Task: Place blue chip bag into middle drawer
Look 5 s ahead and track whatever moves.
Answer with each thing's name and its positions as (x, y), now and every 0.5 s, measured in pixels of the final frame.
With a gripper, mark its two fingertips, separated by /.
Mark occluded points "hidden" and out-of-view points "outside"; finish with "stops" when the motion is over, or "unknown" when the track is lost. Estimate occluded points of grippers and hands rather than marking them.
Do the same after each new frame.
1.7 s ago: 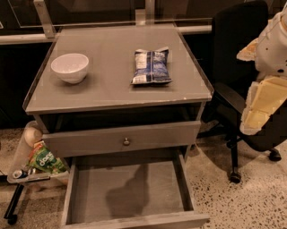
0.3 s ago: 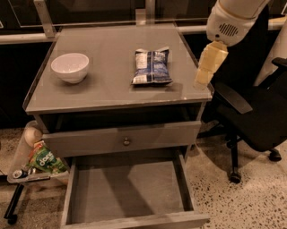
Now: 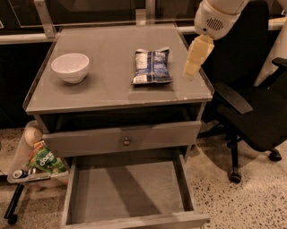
robot gripper with yellow fingers: (188, 78)/(200, 30) (186, 76)/(197, 29) (174, 75)/(183, 29) (161, 73)/(167, 31) (154, 74)/(158, 34) (152, 77)/(156, 40) (152, 82)/(156, 47) (152, 85)/(155, 53) (152, 83)/(155, 58) (152, 82)/(154, 65) (155, 79)/(157, 69)

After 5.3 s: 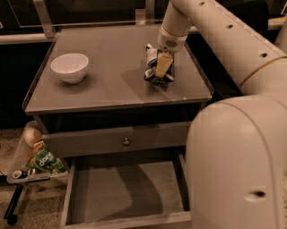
blue chip bag: (160, 65) (168, 69) (175, 73) (182, 82) (185, 101) (183, 121) (184, 128) (169, 159) (158, 179) (152, 189) (144, 195)
robot gripper with yellow fingers: (159, 77)/(161, 69) (166, 81)/(168, 73) (174, 85)/(176, 77) (179, 95)/(182, 86) (183, 115)/(185, 105) (180, 135)/(183, 125) (181, 141)/(184, 131) (166, 172)/(168, 163) (155, 191)/(158, 182) (149, 200)/(152, 192) (141, 206)/(144, 198)

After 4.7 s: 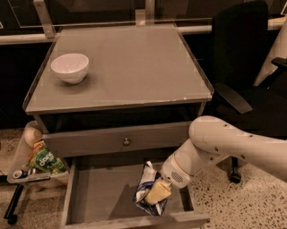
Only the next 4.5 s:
blue chip bag: (151, 190) (141, 198) (136, 199) (132, 195) (126, 190) (123, 189) (124, 188) (124, 189) (123, 190) (123, 191)
robot gripper with yellow fingers: (148, 201)/(151, 193) (138, 208)/(140, 200) (132, 209)/(135, 201) (129, 206)/(131, 198) (124, 199)/(126, 192) (121, 198)/(123, 191) (121, 197)/(123, 190) (121, 197)/(124, 189) (120, 199)/(124, 185) (119, 200)/(125, 183)

